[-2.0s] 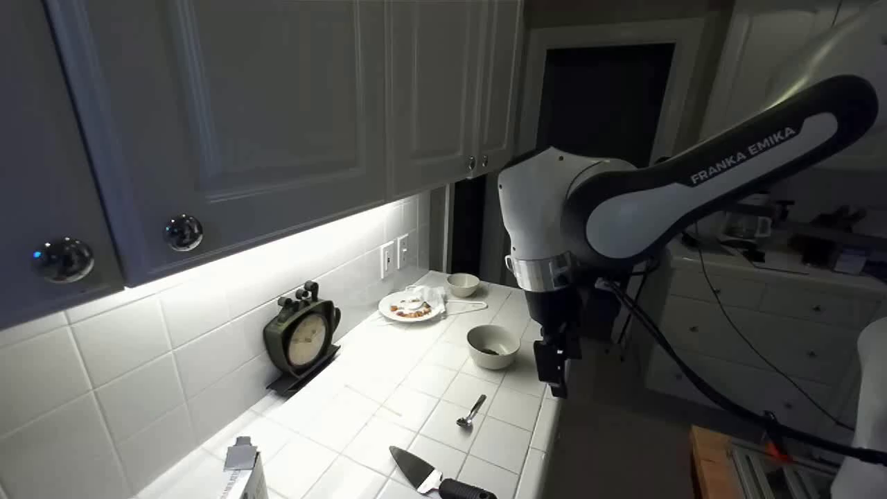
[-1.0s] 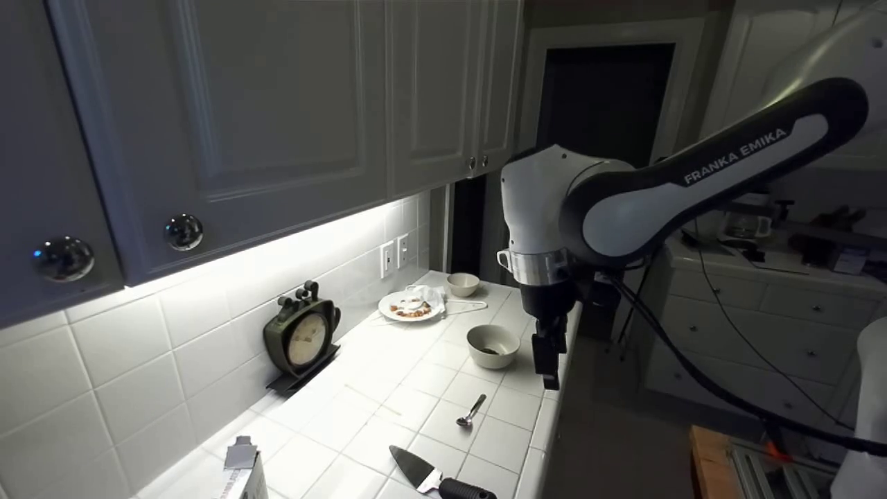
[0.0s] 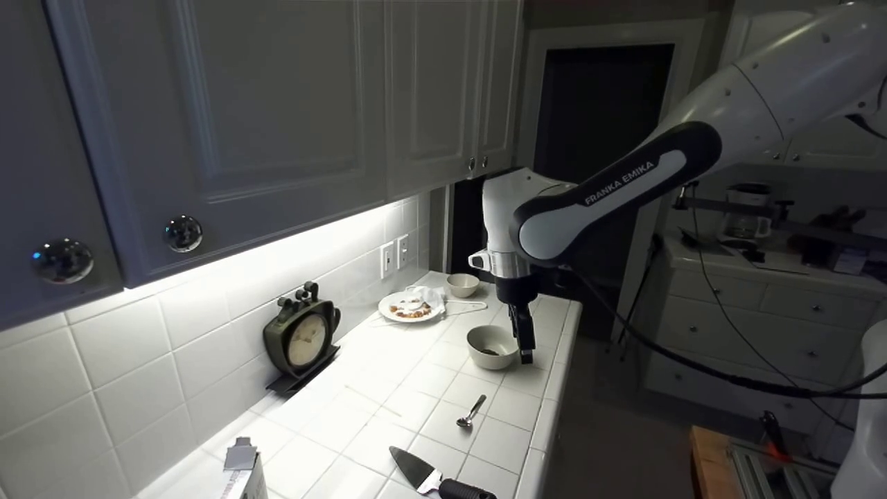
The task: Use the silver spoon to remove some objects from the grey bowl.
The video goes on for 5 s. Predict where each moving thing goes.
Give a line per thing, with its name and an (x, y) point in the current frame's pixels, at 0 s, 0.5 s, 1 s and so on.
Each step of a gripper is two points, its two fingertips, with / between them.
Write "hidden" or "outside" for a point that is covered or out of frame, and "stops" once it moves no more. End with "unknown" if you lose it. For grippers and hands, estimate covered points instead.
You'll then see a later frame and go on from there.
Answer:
silver spoon: (471, 412) (471, 412) (471, 412) (471, 412) (471, 412) (471, 412) (471, 412) (470, 413) (469, 404) (472, 368) (490, 328)
gripper: (519, 335)/(526, 360) (484, 338)/(498, 364) (474, 362)/(501, 382) (472, 366)/(501, 384) (469, 388)/(503, 403) (465, 398)/(501, 410) (466, 407)/(490, 414) (472, 411)/(477, 412) (471, 408)/(474, 409) (473, 363)/(476, 364) (492, 320)/(494, 321)

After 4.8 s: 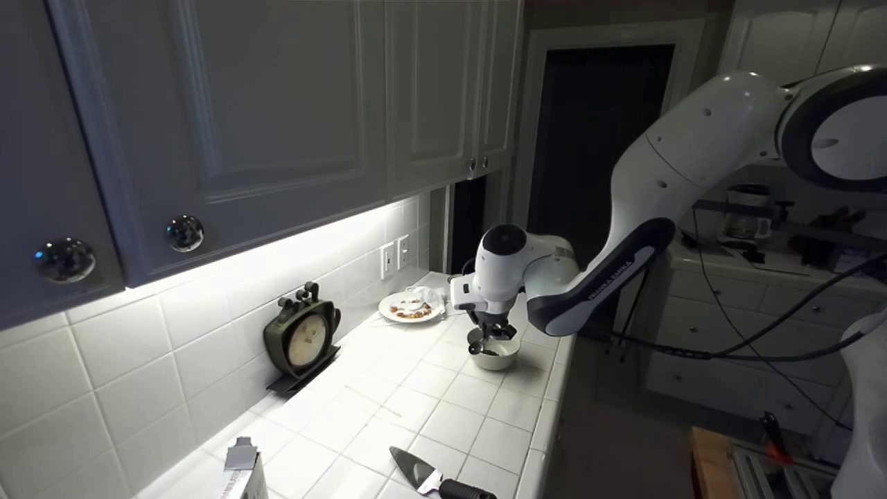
silver spoon: (481, 341) (503, 308) (505, 304) (506, 301) (510, 309) (508, 318) (506, 323) (503, 331) (502, 334) (498, 335) (494, 335)
gripper: (484, 334)/(486, 336) (508, 301)/(510, 303) (512, 294)/(514, 296) (512, 294)/(514, 296) (517, 301)/(519, 303) (514, 311)/(515, 313) (511, 315)/(513, 317) (507, 322)/(509, 324) (505, 324)/(507, 326) (502, 327)/(504, 328) (497, 324)/(499, 325)

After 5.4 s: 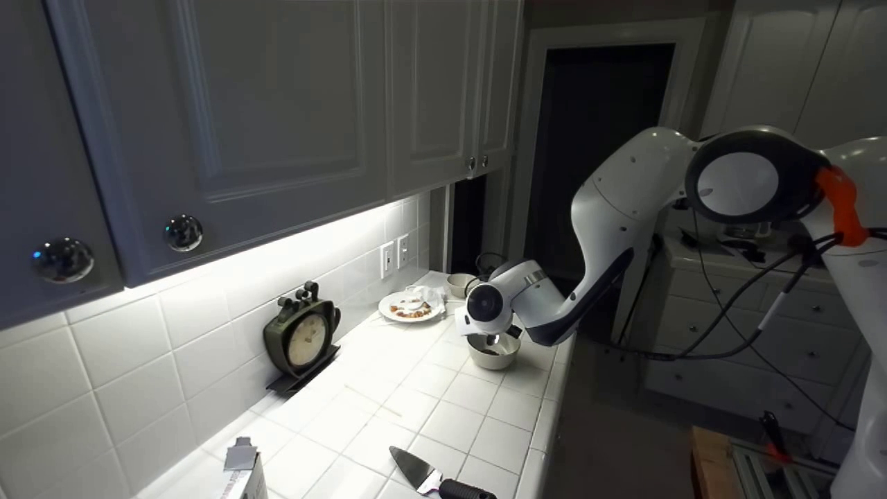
gripper: (498, 323)/(500, 324) (495, 330)/(497, 331) (493, 326)/(495, 327) (489, 331)/(491, 332) (488, 334)/(490, 335) (485, 339)/(487, 340) (486, 343)/(488, 344) (495, 337)/(497, 338) (501, 325)/(503, 326) (509, 324)/(511, 325) (519, 322)/(521, 323)

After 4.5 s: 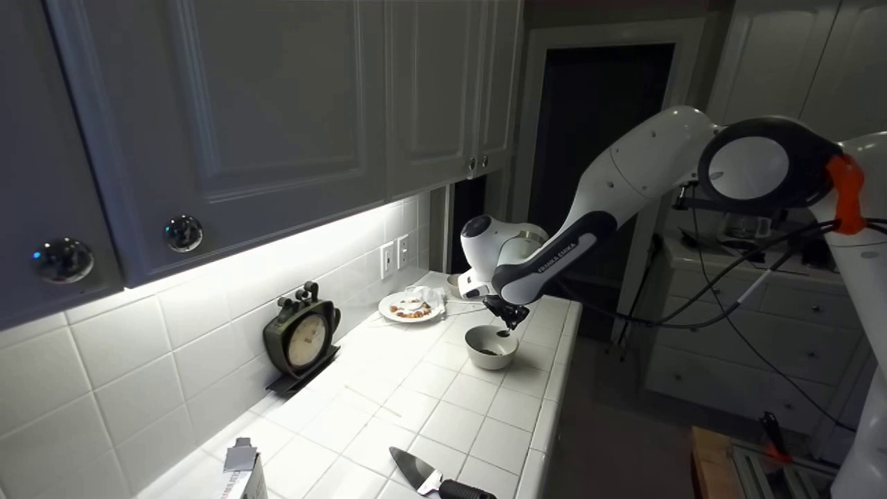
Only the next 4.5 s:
silver spoon: (506, 328) (504, 333) (503, 337) (500, 347) (497, 371) (493, 390) (486, 401) stops
gripper: (511, 324)/(513, 325) (519, 323)/(521, 323) (515, 329)/(517, 330) (505, 343)/(507, 344) (502, 370)/(504, 371) (497, 389)/(500, 390) (487, 398)/(489, 400) (483, 398)/(491, 401) (472, 394)/(498, 405) (486, 384)/(520, 400)

